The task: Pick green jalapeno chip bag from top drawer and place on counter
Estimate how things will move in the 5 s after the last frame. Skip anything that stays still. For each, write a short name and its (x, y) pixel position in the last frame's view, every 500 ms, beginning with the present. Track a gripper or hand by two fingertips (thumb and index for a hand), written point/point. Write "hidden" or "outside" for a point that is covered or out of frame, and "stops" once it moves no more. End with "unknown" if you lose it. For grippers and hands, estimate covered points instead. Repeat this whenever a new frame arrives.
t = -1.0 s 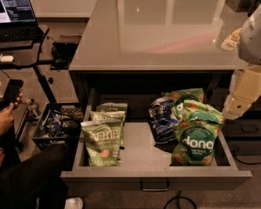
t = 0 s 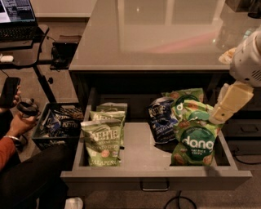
blue Kettle chip bag: (163, 120) (163, 120) (163, 120) (163, 120) (163, 120) (163, 120) (162, 121) (160, 123) (157, 126) (156, 126) (155, 127)
robot gripper: (213, 122)/(220, 60) (196, 117)/(213, 68) (186, 111)/(210, 76) (181, 115)/(205, 81) (168, 125)/(188, 94) (159, 130)/(177, 100) (155, 133)/(171, 105) (152, 136)/(168, 108) (151, 138)/(167, 111) (150, 139)/(166, 112) (148, 141)/(163, 114)
human hand on the left: (1, 90)/(19, 87) (1, 89)/(19, 86) (1, 88)/(20, 87) (0, 85)/(21, 89) (0, 86)/(21, 89) (1, 93)/(21, 89) stops
human hand on the right: (21, 111)/(38, 114) (16, 108)/(28, 113) (7, 104)/(12, 102) (17, 104)/(13, 103) (19, 104)/(16, 105) (13, 108)/(25, 104) (13, 110)/(30, 106) (17, 113)/(34, 109) (16, 115)/(34, 110) (16, 116)/(34, 113) (16, 119)/(34, 116)

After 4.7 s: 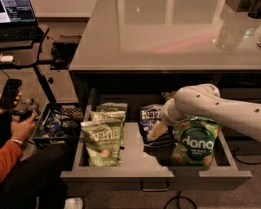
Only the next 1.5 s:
blue Kettle chip bag: (156, 126) (154, 127) (152, 128) (151, 128)
green Dang rice chip bag: (184, 109) (180, 110) (177, 111) (175, 112)
robot gripper: (150, 139)/(165, 112) (147, 142)/(161, 115) (145, 142)/(160, 116) (145, 141)/(159, 116)
human hand on the left: (0, 94)/(20, 89) (0, 94)/(21, 89) (0, 91)/(21, 89) (0, 86)/(21, 90)
human hand on the right: (16, 116)/(34, 113) (16, 120)/(34, 117) (12, 113)/(31, 112) (7, 101)/(27, 102)

